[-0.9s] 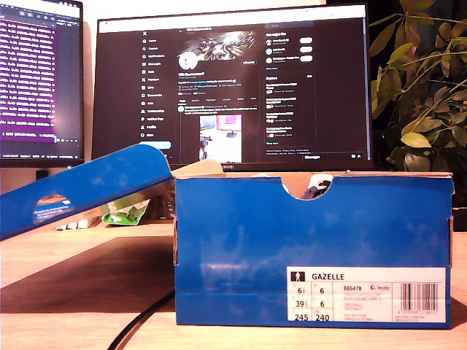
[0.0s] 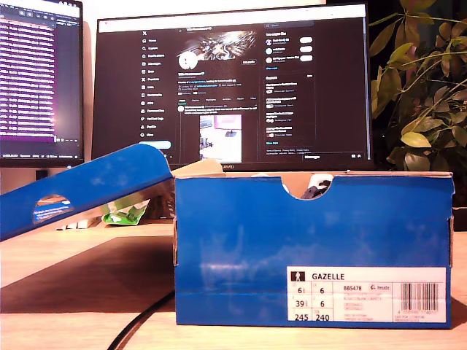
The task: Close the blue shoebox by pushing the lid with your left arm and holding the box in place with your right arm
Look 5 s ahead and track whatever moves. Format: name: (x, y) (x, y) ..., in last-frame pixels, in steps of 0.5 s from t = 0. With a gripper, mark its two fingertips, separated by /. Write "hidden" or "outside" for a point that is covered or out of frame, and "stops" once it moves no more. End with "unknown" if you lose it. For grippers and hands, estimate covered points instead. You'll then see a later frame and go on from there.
blue shoebox with hinged lid: (281, 239) (281, 239) (281, 239) (281, 239) (281, 239) (281, 239) (286, 232) (292, 222) (305, 217) (323, 236) (323, 238)
left gripper: outside outside outside outside outside (23, 250)/(18, 256) (68, 203)/(64, 208) (137, 140)/(134, 145) (217, 73)/(215, 77) (287, 63)/(285, 67) (231, 90)/(229, 94)
right gripper: outside outside outside outside (440, 153)/(444, 156) (392, 183)/(396, 186) (378, 194)/(382, 197) (377, 195)/(381, 198) (377, 192)/(381, 195) (369, 77)/(372, 81) (356, 113)/(360, 116)

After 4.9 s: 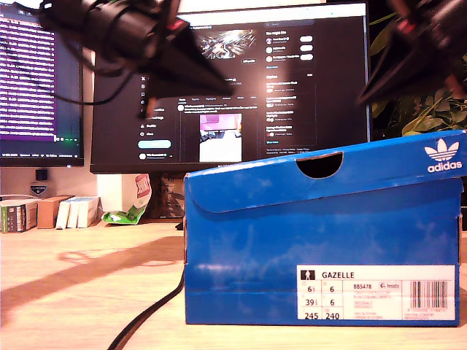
blue shoebox with hinged lid: (323, 236) (323, 246) stops
left gripper: (235, 90)/(233, 94) (215, 88)/(213, 92) (166, 77)/(163, 80) (131, 28)/(129, 31) outside outside outside outside outside outside outside
right gripper: (358, 101)/(361, 104) (352, 160)/(357, 164) (369, 21)/(374, 24) outside outside outside outside outside outside outside outside

